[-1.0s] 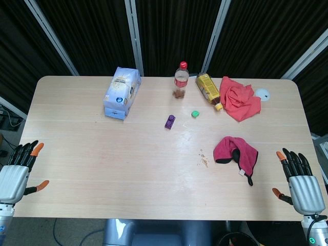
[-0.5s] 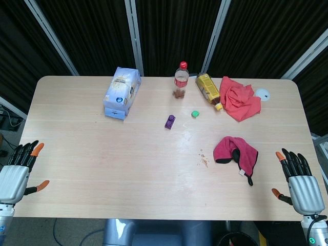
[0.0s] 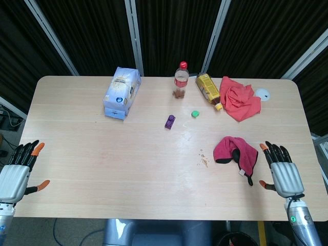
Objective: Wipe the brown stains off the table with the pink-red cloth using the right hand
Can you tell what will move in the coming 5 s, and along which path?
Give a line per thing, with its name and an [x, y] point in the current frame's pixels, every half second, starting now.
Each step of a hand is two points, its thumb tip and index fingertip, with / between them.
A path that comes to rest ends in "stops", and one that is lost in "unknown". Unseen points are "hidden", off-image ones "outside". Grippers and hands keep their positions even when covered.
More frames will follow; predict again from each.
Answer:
pink-red cloth with black trim: [237, 154] [237, 154] [237, 154] [237, 154] [236, 154] [226, 155] [199, 158] [202, 159] [226, 156] [220, 158] [195, 165]
right robot hand: [260, 181]/[260, 144] [252, 174]/[246, 136] [247, 166]/[242, 132] [238, 160]/[237, 131] [235, 156]/[237, 140] [223, 155]/[223, 142] [197, 159]/[197, 147] [206, 167]/[206, 155] [231, 165]/[233, 152] [215, 169]/[216, 156] [188, 176]/[187, 164]

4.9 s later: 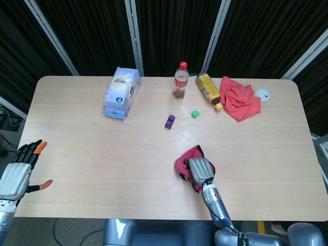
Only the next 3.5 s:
pink-red cloth with black trim: [194, 166] [199, 165] [227, 153] [240, 144] [238, 149] [238, 152] stops
left robot hand: [52, 180]/[46, 142] [52, 180]/[46, 142] [52, 180]/[46, 142] [52, 180]/[46, 142] [52, 180]/[46, 142] [51, 179]/[45, 141] [49, 177]/[42, 139] [47, 176]/[40, 138]
right robot hand: [185, 177]/[184, 165] [198, 171]/[199, 158] [230, 155]/[232, 142] [244, 147]/[245, 131] [248, 152]/[249, 124] [257, 161]/[255, 124] [269, 178]/[271, 140] [275, 188]/[280, 150]

